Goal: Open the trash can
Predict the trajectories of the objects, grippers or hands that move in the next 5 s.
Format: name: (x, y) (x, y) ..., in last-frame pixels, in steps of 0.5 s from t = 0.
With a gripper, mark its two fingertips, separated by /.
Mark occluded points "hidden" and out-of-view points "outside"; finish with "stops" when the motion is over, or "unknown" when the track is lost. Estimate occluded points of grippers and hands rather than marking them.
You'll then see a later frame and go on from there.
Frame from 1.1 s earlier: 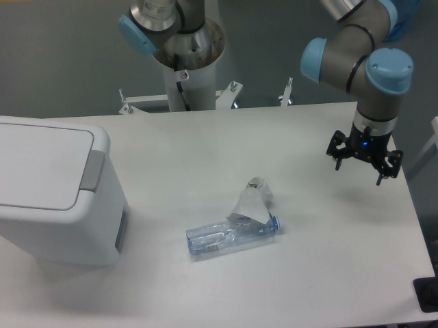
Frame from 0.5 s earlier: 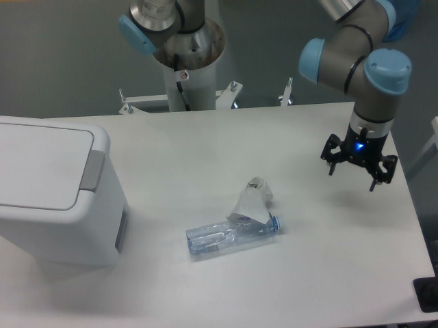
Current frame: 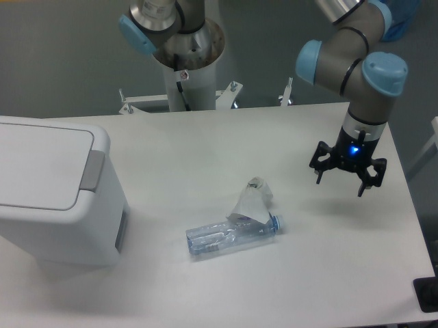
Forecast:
white trash can lid: (38, 165) (38, 165) (38, 165) (38, 165) (38, 165) (38, 165) (38, 165) (38, 165) (27, 153) hidden hidden
gripper: (357, 191)/(319, 180) (340, 204)/(297, 195) (263, 206)/(214, 189) (177, 192)/(128, 171) (145, 192)/(97, 169) (148, 199)/(101, 177) (152, 202)/(105, 182) (143, 198)/(96, 176) (138, 198)/(91, 177) (139, 199)/(92, 178) (149, 198)/(100, 177)

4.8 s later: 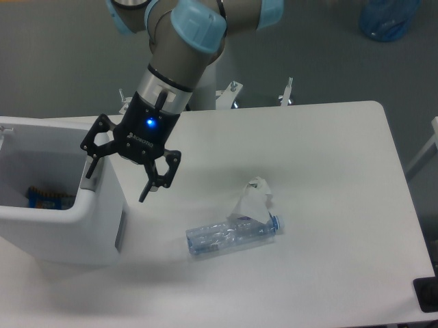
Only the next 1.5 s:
gripper: (139, 197)/(91, 176) (220, 200)/(167, 184) (340, 200)/(293, 194) (362, 199)/(321, 184)

